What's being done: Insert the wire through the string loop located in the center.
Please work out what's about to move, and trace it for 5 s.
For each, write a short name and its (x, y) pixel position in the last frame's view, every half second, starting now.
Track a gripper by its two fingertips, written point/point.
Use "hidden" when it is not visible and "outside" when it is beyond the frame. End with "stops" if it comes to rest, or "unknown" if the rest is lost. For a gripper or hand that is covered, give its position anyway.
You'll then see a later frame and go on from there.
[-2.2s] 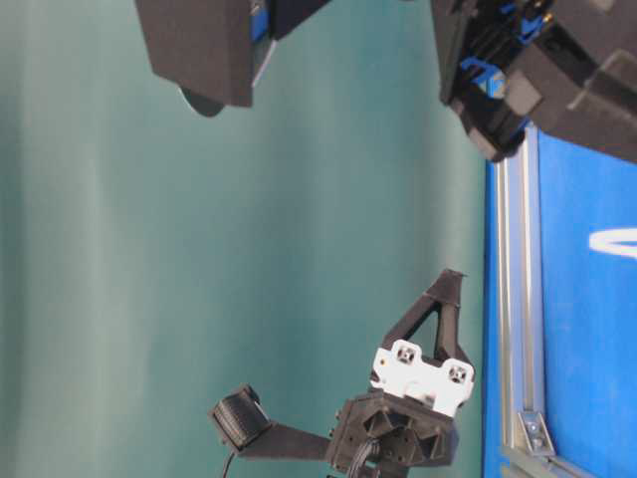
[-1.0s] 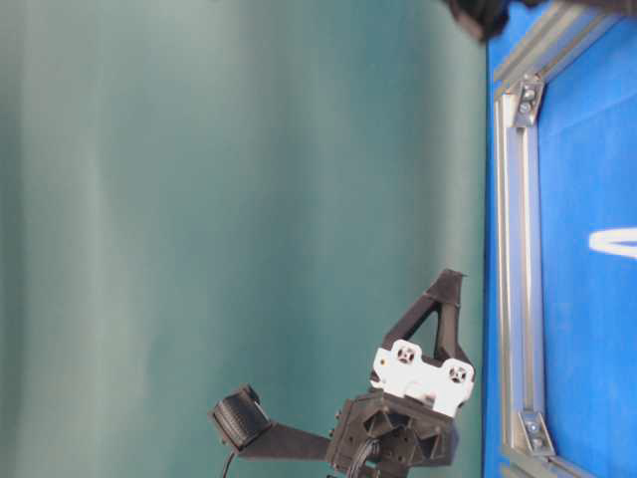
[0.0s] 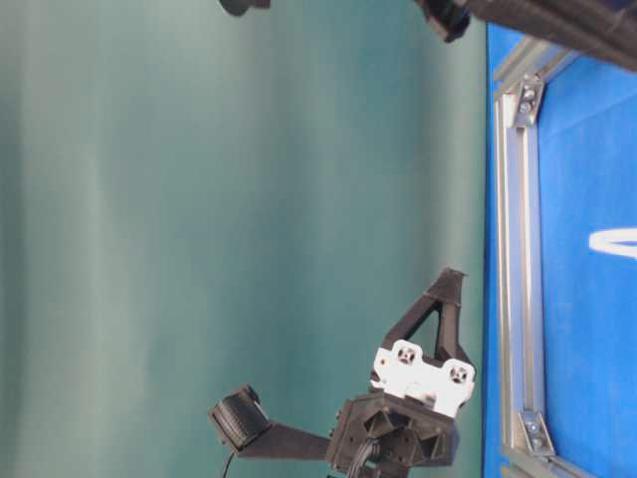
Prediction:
black USB wire: hidden (616, 163) (615, 164) (615, 164) (614, 165) (611, 168) (604, 173) (611, 206) (617, 240) (624, 273) (624, 274)
left gripper: (457, 271)/(455, 270) (457, 271)/(455, 270) (457, 271)/(455, 270) (457, 271)/(455, 270) (457, 271)/(455, 270) (457, 271)/(455, 270) (457, 271)/(455, 270) (457, 271)/(455, 270) (457, 271)/(455, 270) (457, 271)/(455, 270) (487, 281)/(483, 280)
right gripper: outside (602, 99)/(614, 88) (601, 99)/(613, 88) (601, 100)/(613, 89) (600, 100)/(612, 89) (597, 103)/(609, 93) (591, 108)/(603, 98) (599, 148)/(611, 137) (606, 187)/(619, 177) (614, 226)/(627, 217) (614, 227)/(627, 218)

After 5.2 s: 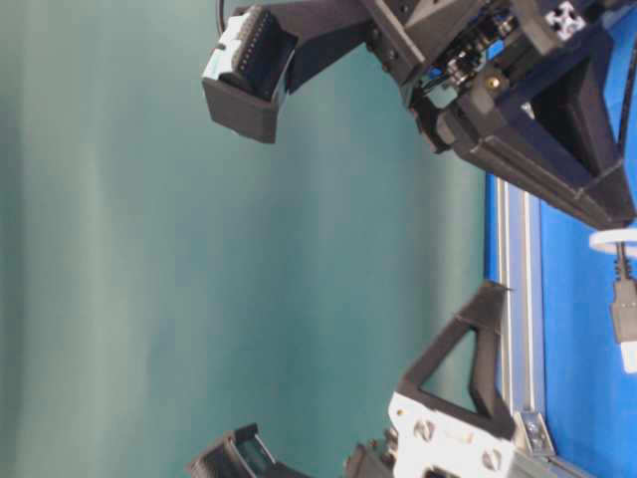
left gripper: (499, 285)/(494, 284) (565, 300)/(557, 298) (575, 303)/(557, 297) (583, 305)/(548, 294) (605, 310)/(565, 293) (635, 321)/(623, 290) (635, 324)/(624, 294) (635, 325)/(625, 295) (635, 317)/(623, 288) (635, 304)/(629, 285) (635, 301)/(630, 284)

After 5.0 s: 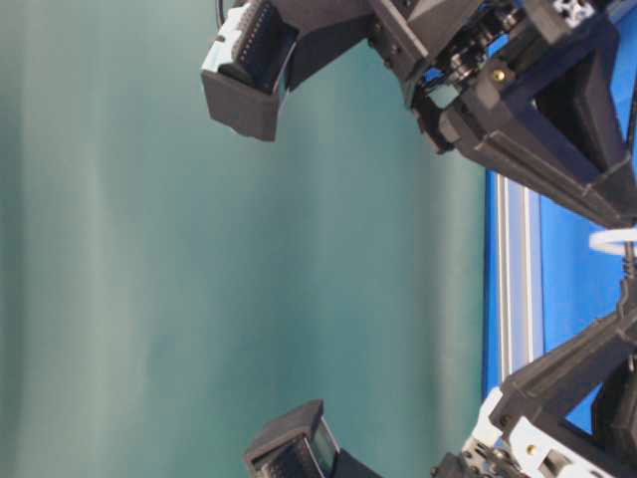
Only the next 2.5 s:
left gripper: (635, 301)/(630, 284) (635, 299)/(629, 282) (635, 310)/(631, 293) (635, 329)/(635, 313) outside outside
right gripper: (621, 227)/(634, 217) (610, 227)/(635, 209) (595, 228)/(635, 197) stops

